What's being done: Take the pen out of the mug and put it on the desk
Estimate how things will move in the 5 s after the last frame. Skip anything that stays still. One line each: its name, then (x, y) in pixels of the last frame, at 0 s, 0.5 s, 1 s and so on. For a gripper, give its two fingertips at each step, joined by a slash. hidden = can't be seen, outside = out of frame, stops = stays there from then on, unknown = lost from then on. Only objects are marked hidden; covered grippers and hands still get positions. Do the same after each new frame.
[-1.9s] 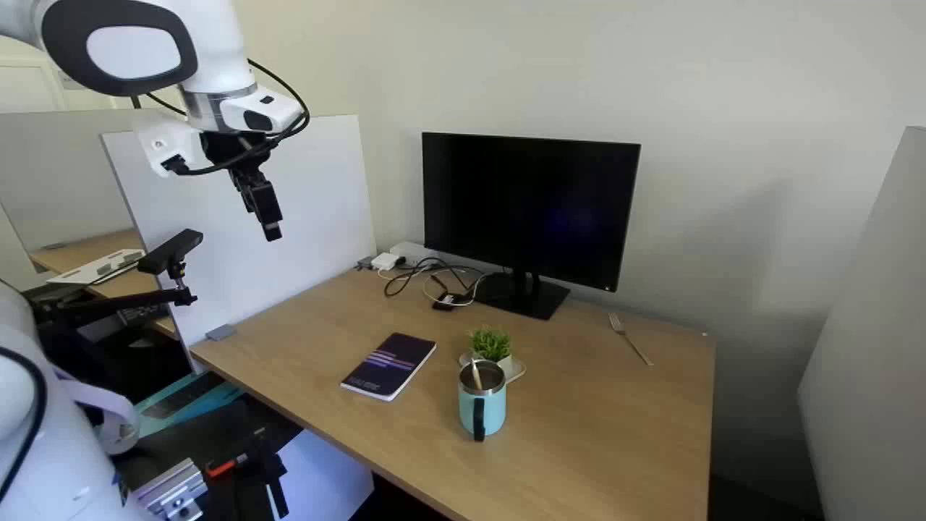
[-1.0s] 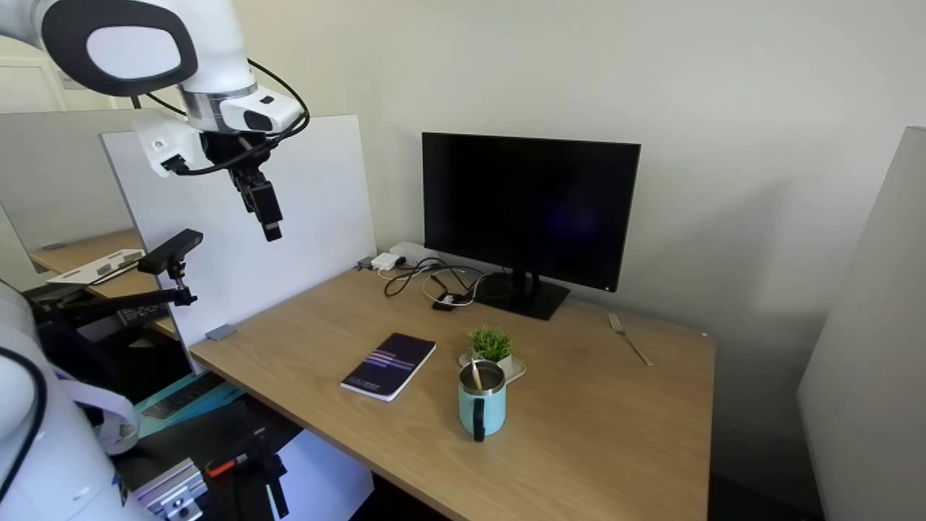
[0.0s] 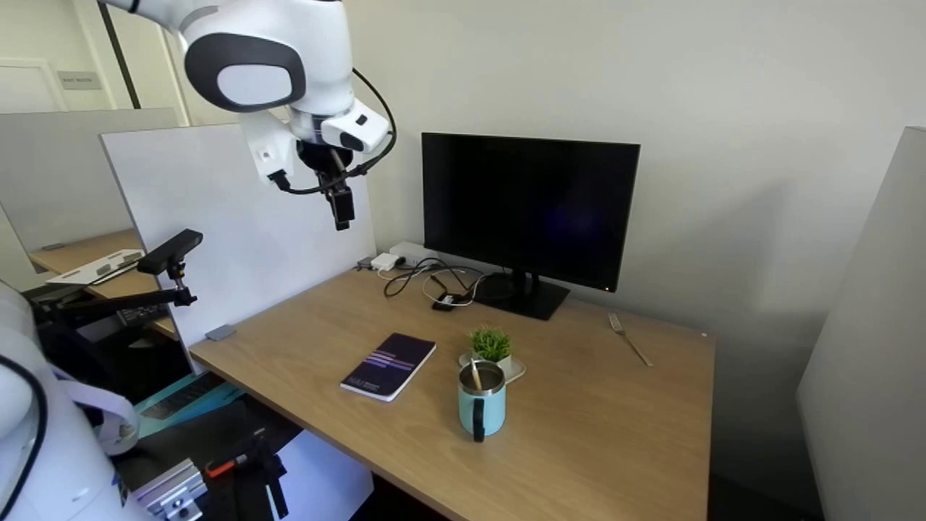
gripper: (344, 227)/(328, 195) (400, 235)/(394, 203) (428, 268)/(431, 237) (437, 286)/(448, 254) (440, 305)/(455, 273) (439, 323)/(458, 291) (445, 342)/(466, 311) (457, 359)/(477, 327) (460, 368)/(479, 336) (460, 368)/(479, 336) (453, 356)/(472, 326)

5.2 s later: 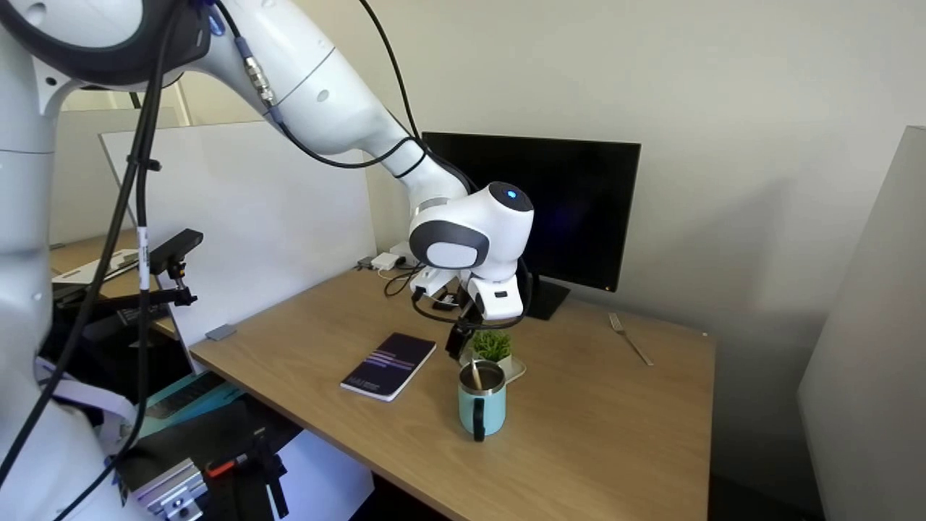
gripper: (456, 358)/(474, 329) (469, 377)/(489, 347) (477, 379)/(496, 350) (487, 378)/(497, 363) (489, 377)/(498, 364) (490, 382)/(501, 368) (485, 382)/(494, 371) (474, 387)/(482, 377) (467, 390)/(475, 381) (470, 387)/(473, 383) (479, 380)/(482, 376)

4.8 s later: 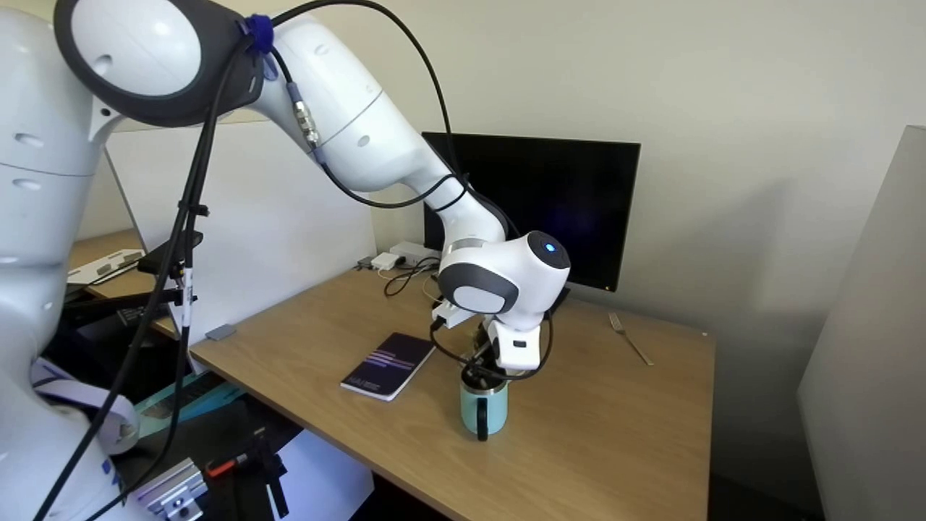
wooden pen: (482, 386) (478, 361) (474, 335) (461, 317) (428, 311) (412, 320) (416, 345) (421, 372) (423, 383) (424, 390) (425, 397)
gripper: (474, 384)/(478, 381) (482, 367)/(485, 364) (475, 341)/(479, 338) (449, 307)/(452, 303) (410, 306)/(411, 302) (401, 319)/(400, 316) (409, 350)/(406, 347) (415, 378)/(412, 375) (421, 398)/(418, 395) (426, 410)/(411, 398) (430, 393)/(406, 374)

